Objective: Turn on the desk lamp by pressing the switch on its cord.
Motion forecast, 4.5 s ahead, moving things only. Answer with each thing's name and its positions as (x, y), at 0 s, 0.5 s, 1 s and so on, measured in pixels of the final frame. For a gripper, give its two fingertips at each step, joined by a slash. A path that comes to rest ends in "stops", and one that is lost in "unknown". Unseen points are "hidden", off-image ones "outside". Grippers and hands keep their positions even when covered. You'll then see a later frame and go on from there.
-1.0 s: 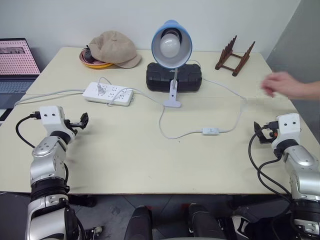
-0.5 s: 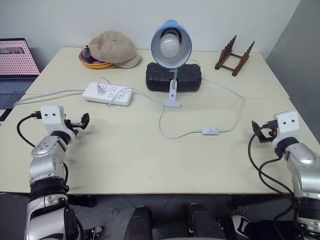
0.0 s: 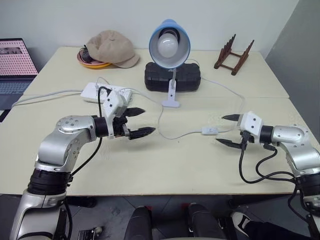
white inline cord switch: (210, 131) (207, 130) (207, 130) (204, 129) (189, 124) (183, 124) (183, 125) (182, 125) (182, 125) (191, 131)
left gripper: (155, 129)/(146, 111) (165, 146)/(162, 122) (165, 144)/(163, 120) (168, 143)/(164, 120) (182, 135)/(176, 117) (186, 136)/(178, 120) (184, 132)/(179, 122) (183, 129)/(179, 124) (181, 134)/(175, 124) (159, 131)/(152, 113)
right gripper: (215, 139)/(222, 118) (210, 141)/(213, 121) (207, 137)/(209, 122) (206, 133)/(206, 124) (193, 127)/(191, 117) (187, 127)/(184, 117) (187, 128)/(184, 118) (186, 128)/(183, 119) (186, 128)/(183, 118) (194, 134)/(192, 125)

